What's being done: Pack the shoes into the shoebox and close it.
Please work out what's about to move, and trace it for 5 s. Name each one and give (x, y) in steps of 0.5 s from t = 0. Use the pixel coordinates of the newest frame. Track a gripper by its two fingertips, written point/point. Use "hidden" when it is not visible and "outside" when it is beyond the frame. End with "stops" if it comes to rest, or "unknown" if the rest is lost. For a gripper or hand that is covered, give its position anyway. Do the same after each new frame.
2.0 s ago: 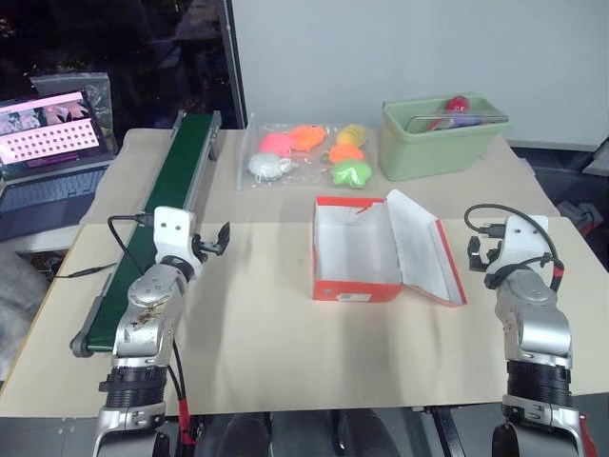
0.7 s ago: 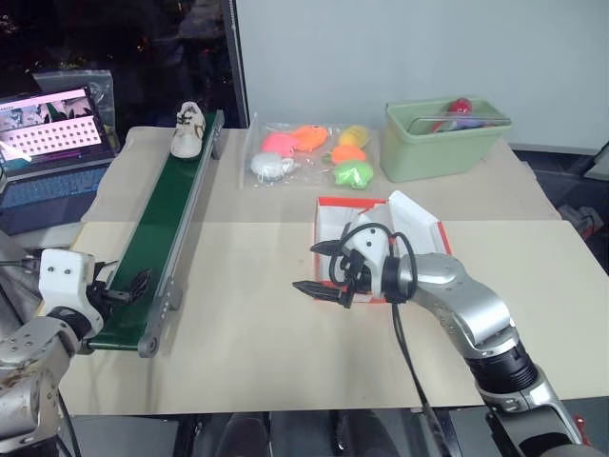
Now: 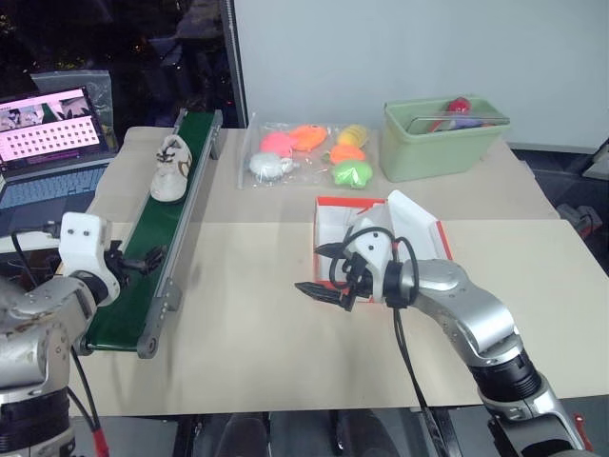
white shoe with brown stripes: (171, 169) (155, 206) (146, 237) (133, 208) (157, 159) (240, 164) (306, 168) (345, 149) (380, 153) (375, 190) (371, 210)
left gripper: (118, 241)/(165, 247) (113, 234)/(161, 240) (124, 264)/(167, 272) (113, 237)/(147, 252) (142, 189)/(174, 199) (216, 194)/(248, 208) (275, 197)/(307, 214) (276, 204)/(311, 226) (277, 212)/(312, 238) (284, 219)/(315, 249) (288, 226)/(313, 263)
right gripper: (294, 285)/(314, 250) (296, 285)/(316, 250) (297, 283)/(319, 248) (297, 277)/(319, 245) (288, 245)/(312, 224) (280, 207)/(304, 201) (278, 178)/(297, 178) (320, 162)/(335, 161) (358, 170)/(368, 164) (357, 204)/(367, 193) (356, 219)/(366, 207)

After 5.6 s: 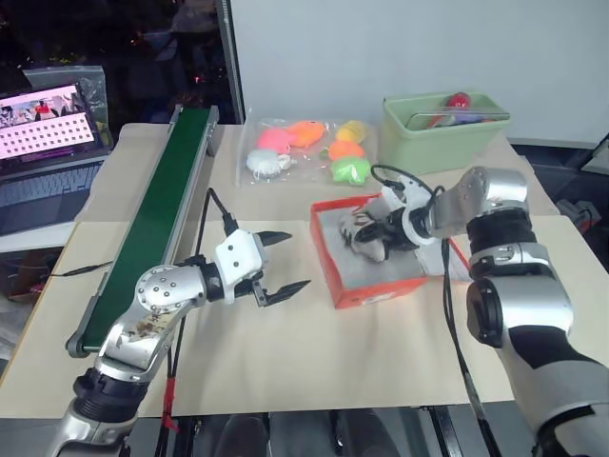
white shoe with brown stripes: (367, 235) (377, 249) stops
white shoe with loose brown laces: hidden hidden (57, 145) (188, 107) (184, 137) (175, 166) (166, 197) (161, 232) (174, 190) (288, 203) (301, 199)
left gripper: (292, 235)/(311, 280) (278, 212)/(304, 252) (210, 200)/(246, 225) (108, 220)/(156, 223) (115, 230)/(162, 234) (118, 238)/(163, 242) (122, 244)/(165, 249) (136, 239)/(172, 249) (147, 208)/(181, 217) (261, 213)/(292, 228) (275, 208)/(308, 223)
right gripper: (354, 237)/(364, 225) (348, 219)/(359, 211) (342, 215)/(350, 201) (316, 247)/(329, 216) (310, 259)/(325, 226) (305, 270)/(322, 236) (304, 278)/(322, 242) (304, 278)/(324, 241) (307, 232)/(331, 216) (309, 202)/(320, 223) (298, 193)/(309, 213)

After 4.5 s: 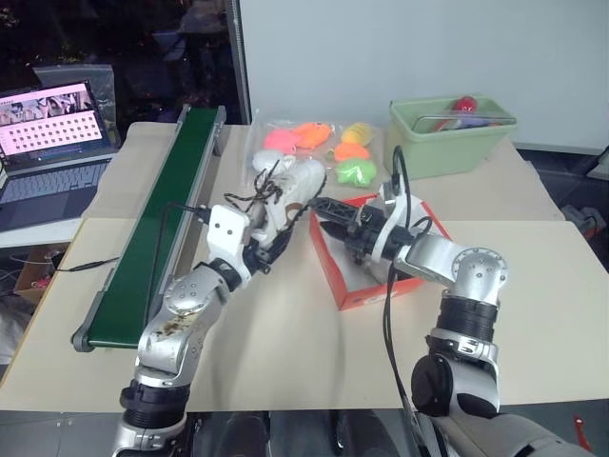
white shoe with brown stripes: (376, 248) (376, 248) (376, 248) (376, 248) (378, 249) (380, 250) (374, 251) (363, 254) (357, 255) stops
white shoe with loose brown laces: (288, 203) (301, 199) (299, 196) (310, 176) (338, 215) (366, 253) (363, 250) (356, 241) (354, 236) (357, 233) (359, 231)
left gripper: (261, 213)/(292, 228) (275, 208)/(308, 223) (274, 206)/(307, 221) (270, 200)/(319, 228) (280, 222)/(310, 260) (289, 245)/(302, 293) (287, 252)/(300, 299) (288, 251)/(302, 298) (291, 249)/(306, 295) (293, 246)/(311, 289) (295, 242)/(315, 283)
right gripper: (309, 202)/(320, 223) (298, 193)/(309, 213) (300, 196)/(310, 206) (315, 169)/(324, 183) (341, 209)/(349, 210) (366, 248)/(374, 238) (357, 249)/(365, 243) (341, 260)/(345, 245) (346, 257)/(353, 243) (390, 246)/(397, 237) (435, 235)/(440, 231)

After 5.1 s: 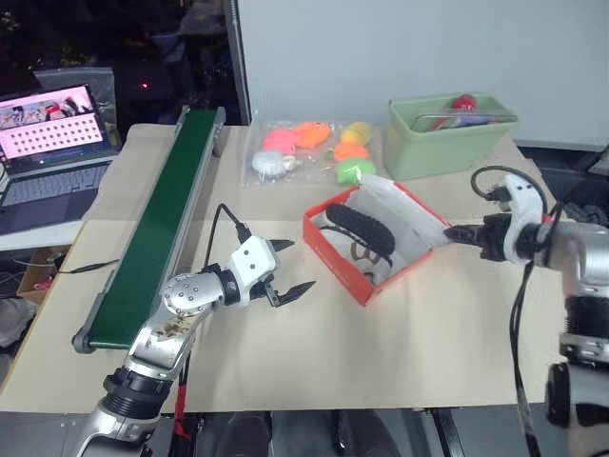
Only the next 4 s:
white shoe with brown stripes: (358, 252) (355, 252) (354, 252) (314, 243) (304, 240) (304, 240) (304, 240) (304, 240) hidden
white shoe with loose brown laces: (360, 230) (358, 230) (357, 230) (325, 225) (316, 223) (315, 223) (315, 223) (315, 223) hidden
orange shoebox with hinged lid: (367, 241) (365, 240) (363, 240) (334, 234) (326, 232) (325, 232) (325, 229) (320, 225) (309, 233)
left gripper: (295, 242)/(316, 282) (297, 242)/(317, 282) (295, 241)/(316, 281) (296, 238)/(315, 279) (296, 235)/(315, 277) (297, 232)/(315, 275) (291, 230)/(310, 272) (268, 226)/(293, 261) (244, 233)/(274, 264)
right gripper: (443, 232)/(449, 229) (436, 245)/(440, 242) (415, 252)/(418, 248) (381, 251)/(386, 248) (384, 250)/(389, 248) (395, 248)/(400, 245) (397, 232)/(403, 229) (381, 203)/(388, 199) (299, 229)/(304, 226)

